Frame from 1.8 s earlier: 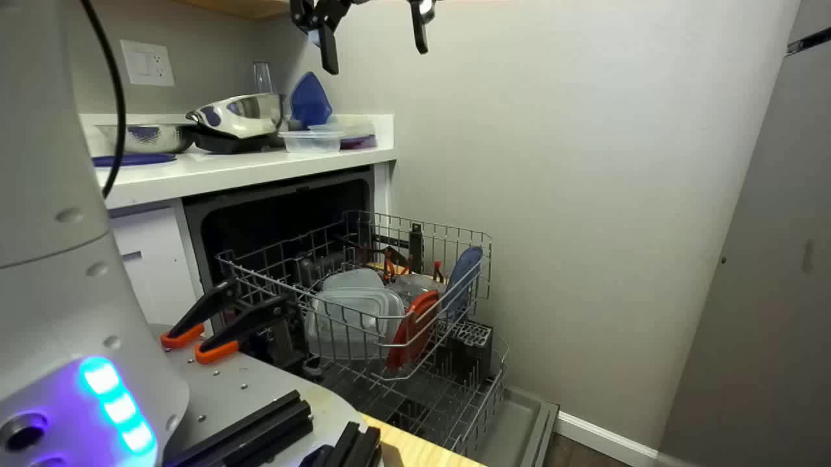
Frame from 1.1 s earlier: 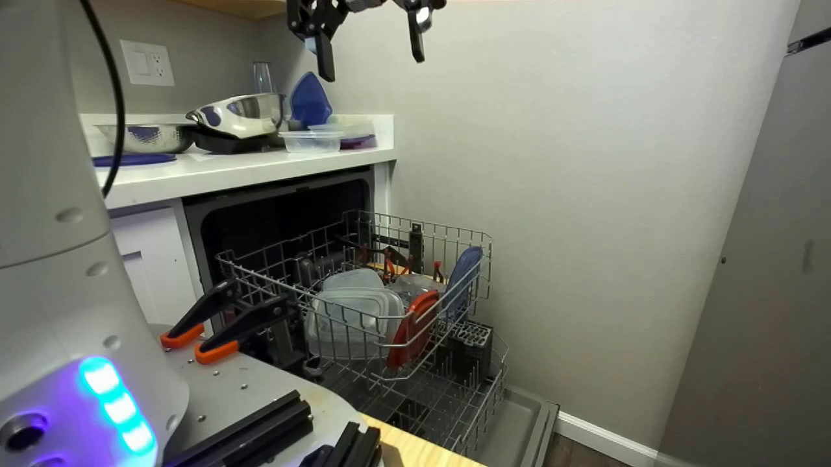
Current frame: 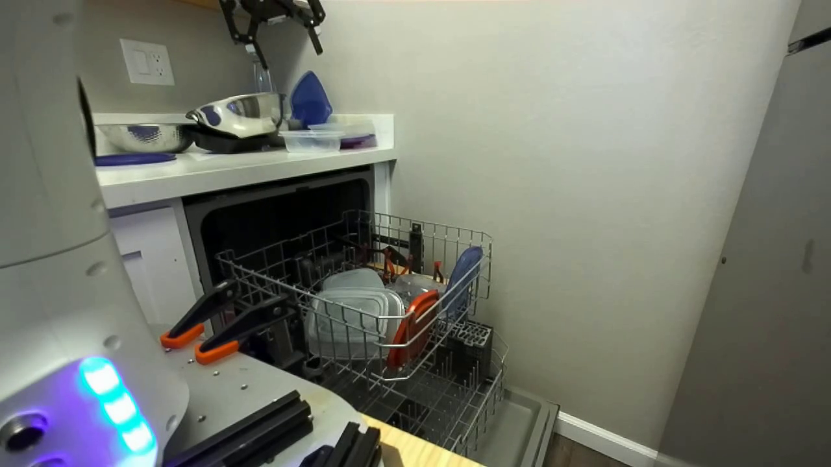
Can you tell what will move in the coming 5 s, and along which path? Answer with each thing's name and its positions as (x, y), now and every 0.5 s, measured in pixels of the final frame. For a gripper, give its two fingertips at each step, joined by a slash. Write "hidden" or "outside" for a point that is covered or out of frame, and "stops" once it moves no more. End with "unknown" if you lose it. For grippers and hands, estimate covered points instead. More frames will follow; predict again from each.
gripper: (319, 54)/(270, 69) (282, 82)/(235, 93) (270, 84)/(223, 93) (270, 84)/(223, 93) (252, 80)/(207, 89) (223, 102)/(179, 108) (210, 107)/(169, 112) (200, 122)/(160, 127) (198, 133)/(154, 135) (195, 134)/(151, 134) (192, 142)/(148, 142)

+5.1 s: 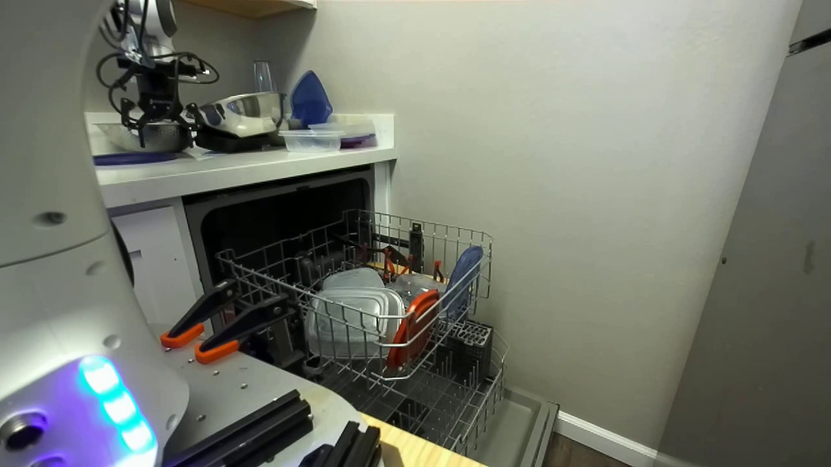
gripper: (191, 148)/(147, 148) (189, 152)/(147, 153) (176, 155)/(133, 157) (174, 159)/(131, 161) (174, 158)/(133, 161) (176, 158)/(138, 162) (172, 164)/(137, 169) (171, 165)/(136, 171) (156, 161)/(123, 172) (124, 155)/(99, 172) (114, 147)/(93, 171)

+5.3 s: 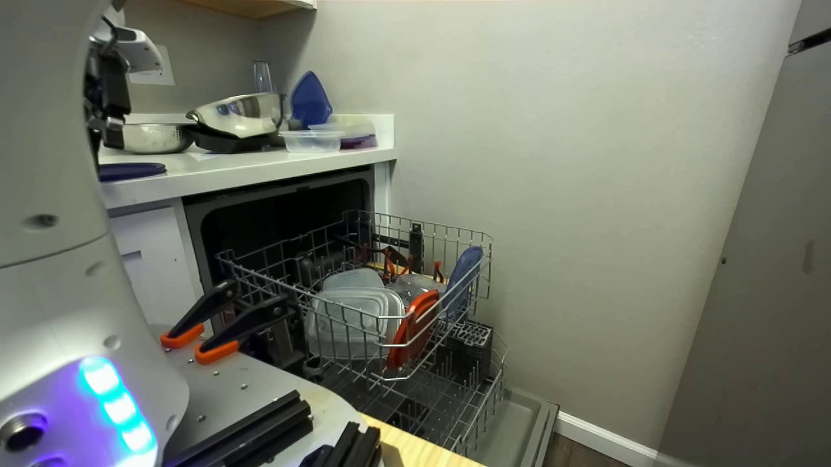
blue plastic lid: (122, 171) (122, 171) (122, 171) (125, 171) (134, 172) stops
gripper: (114, 148)/(93, 172) (123, 141)/(93, 162) (149, 138)/(113, 158) (172, 169)/(136, 187) (191, 161)/(160, 184) (194, 159)/(167, 185) (182, 155)/(153, 176) (179, 151)/(151, 171) (166, 149)/(139, 167) (141, 120)/(123, 138) (144, 165)/(136, 163)

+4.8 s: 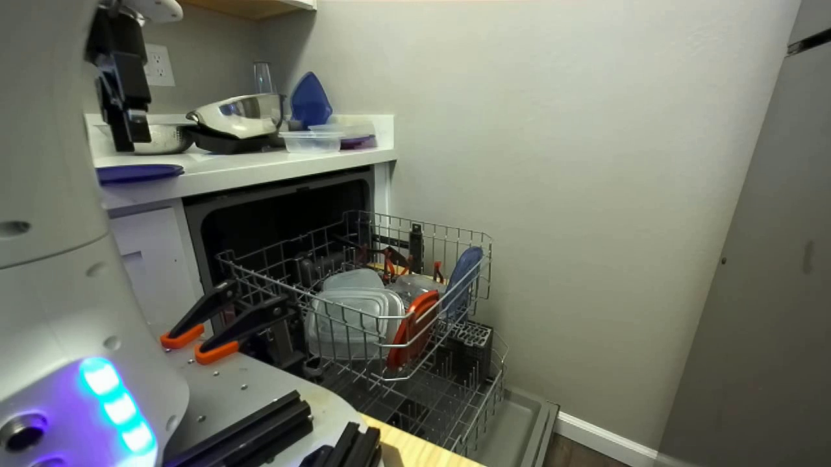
gripper: (141, 142)/(128, 151) (138, 166)/(140, 161) (166, 89)/(175, 115) (200, 69)/(208, 96) (252, 92)/(245, 105) (242, 143)/(245, 145) (201, 128)/(214, 135) (188, 121)/(195, 127) (182, 130)/(192, 137) (190, 147)/(210, 155) (203, 147)/(234, 163)

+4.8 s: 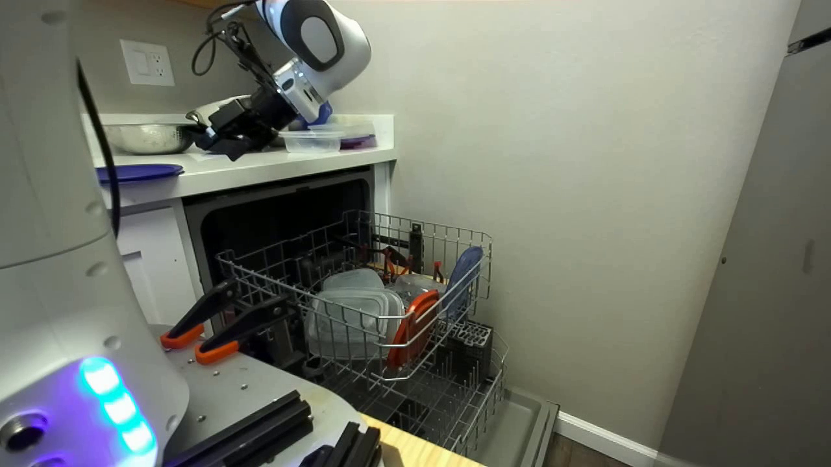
gripper: (201, 146)/(228, 159) (201, 149)/(235, 170) (198, 154)/(233, 183) (181, 156)/(215, 192) (175, 153)/(207, 190) (164, 156)/(197, 193) (139, 151)/(169, 194) (141, 151)/(172, 194) (151, 158)/(181, 198) (164, 174)/(180, 194) (171, 175)/(176, 182)

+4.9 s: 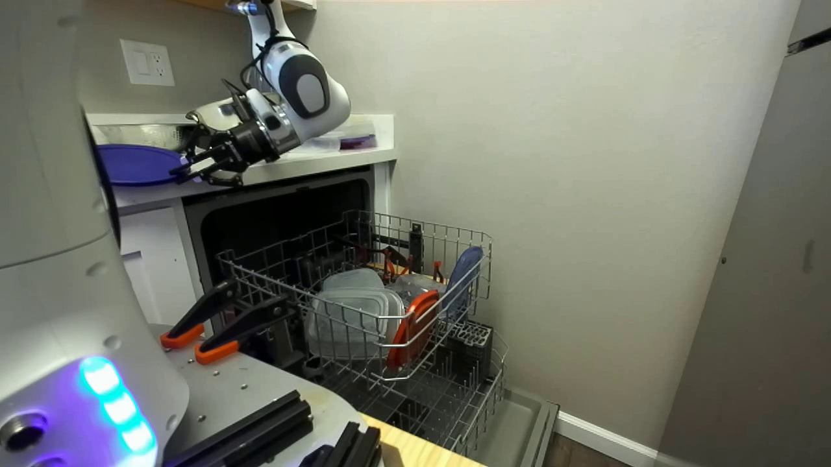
blue plastic lid: (138, 165) (167, 154) (196, 143) (227, 134) (266, 129) (282, 143) (294, 160) (306, 192) (285, 216) (304, 228) (319, 229)
gripper: (170, 175)/(176, 183) (183, 169)/(188, 174) (224, 139)/(228, 144) (257, 125)/(261, 130) (290, 111)/(295, 115) (300, 116)/(306, 120) (296, 132)/(302, 135) (312, 165)/(317, 167) (289, 191)/(294, 192) (309, 205)/(314, 205) (322, 202)/(327, 203)

